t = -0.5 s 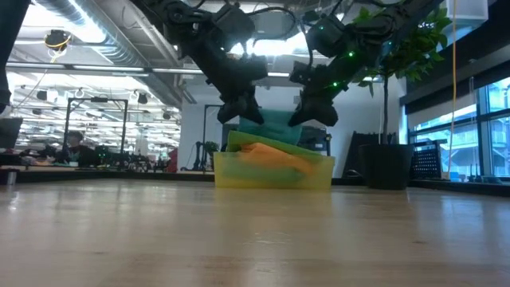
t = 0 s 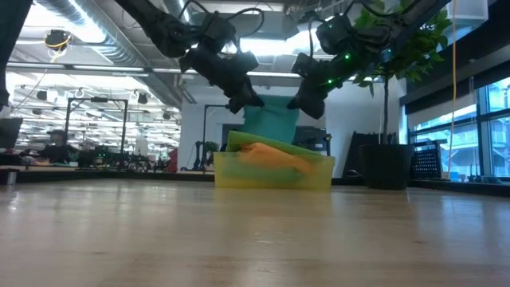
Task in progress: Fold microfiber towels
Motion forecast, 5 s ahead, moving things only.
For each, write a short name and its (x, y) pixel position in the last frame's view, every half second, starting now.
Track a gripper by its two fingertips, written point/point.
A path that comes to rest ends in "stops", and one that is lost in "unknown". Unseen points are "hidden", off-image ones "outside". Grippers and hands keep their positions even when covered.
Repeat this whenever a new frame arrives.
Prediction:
teal microfiber towel: (270, 121) (270, 124) (269, 126) (267, 131) (268, 130) (270, 133) (274, 137) (276, 141) (274, 147) stops
green microfiber towel: (271, 147) (271, 147) (271, 147) (271, 147) (271, 147) (272, 149) (274, 152) (276, 155) (275, 159) stops
robot's left gripper: (260, 107)/(260, 107) (259, 122)/(259, 122) (261, 115)/(261, 115) (258, 118)/(258, 118) (259, 121)/(259, 121) (255, 134)/(254, 135) (251, 115)/(250, 120) (267, 93)/(268, 92) (267, 131)/(270, 131) (261, 159)/(263, 160) (265, 110)/(267, 109)
robot's right gripper: (297, 107)/(297, 106) (296, 128)/(296, 127) (295, 117)/(295, 116) (294, 128)/(294, 128) (293, 132)/(293, 131) (299, 146)/(299, 146) (304, 144)/(300, 138) (290, 95)/(286, 96) (289, 127)/(291, 126) (281, 156)/(283, 155) (284, 120)/(285, 119)

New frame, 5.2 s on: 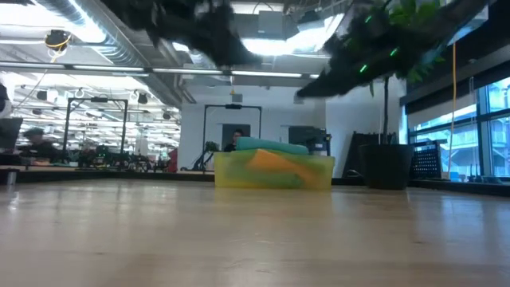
robot's left gripper: (261, 66)/(263, 63) outside (141, 22)/(138, 16) (138, 67)/(135, 63) (134, 71)/(131, 68) stops
robot's right gripper: (295, 94)/(296, 94) (370, 27)/(367, 30) (399, 52)/(396, 55) (396, 78)/(395, 78) (398, 75)/(398, 75) (395, 79)/(394, 80) stops

